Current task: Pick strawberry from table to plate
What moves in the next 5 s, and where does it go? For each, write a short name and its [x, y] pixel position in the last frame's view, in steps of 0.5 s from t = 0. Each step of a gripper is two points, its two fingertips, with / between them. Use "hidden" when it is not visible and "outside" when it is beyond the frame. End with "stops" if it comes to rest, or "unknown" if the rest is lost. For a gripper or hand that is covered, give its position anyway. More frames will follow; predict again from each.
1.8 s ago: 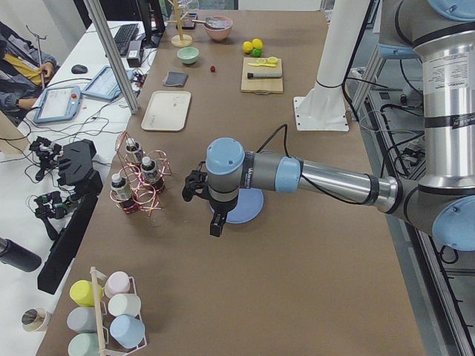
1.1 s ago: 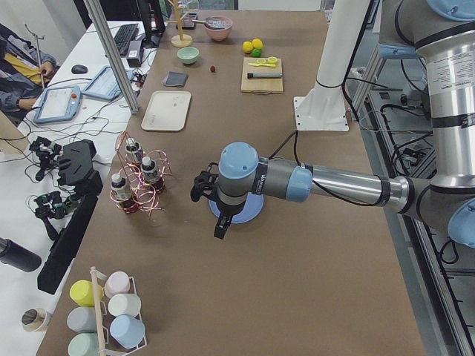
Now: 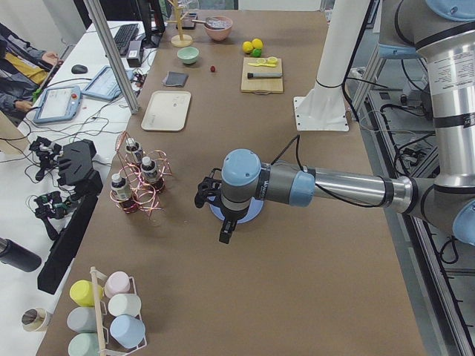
blue plate: [236, 203] [236, 202] [236, 201] [236, 200] [236, 198] [236, 194] [232, 157] [229, 123] [231, 106] [235, 106] [237, 105]
robot's left gripper: [226, 239]/[236, 214] [226, 239]/[236, 214] [228, 238]/[237, 215] [226, 239]/[233, 218] [227, 230]/[233, 211] [230, 217]/[232, 211] [228, 188]/[229, 187] [224, 144]/[224, 144] [231, 122]/[231, 122] [238, 119]/[238, 119] [238, 120]/[238, 119]
robot's right gripper: outside outside outside outside [251, 1]/outside [251, 1]/outside [251, 1]/outside [244, 2]/outside [228, 18]/[228, 14] [218, 49]/[218, 44] [212, 67]/[212, 60]

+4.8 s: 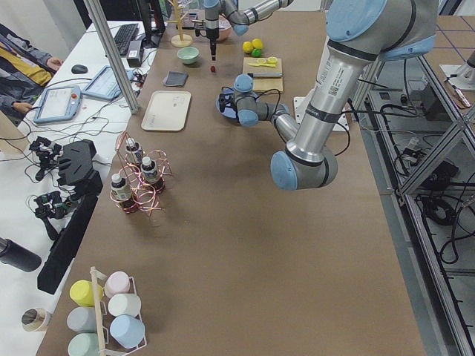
red strawberry: [213, 69] [213, 69] [213, 69] [217, 74] [224, 84] [230, 94] [234, 103] stops
robot's left gripper: [238, 119]/[238, 119] [238, 123]/[238, 115] [237, 124]/[237, 109] [237, 123]/[237, 109] [229, 131]/[229, 115] [210, 155]/[214, 139] [204, 163]/[209, 146] [205, 160]/[210, 142] [194, 163]/[203, 146] [185, 183]/[197, 163] [189, 199]/[202, 178]
robot's right gripper: [214, 61]/[214, 54] [212, 69]/[211, 62] [214, 71]/[213, 67] [213, 71]/[213, 68] [213, 74]/[213, 72] [230, 92]/[230, 89] [236, 105]/[237, 102] [232, 87]/[235, 79] [223, 44]/[224, 37] [225, 8]/[223, 3] outside

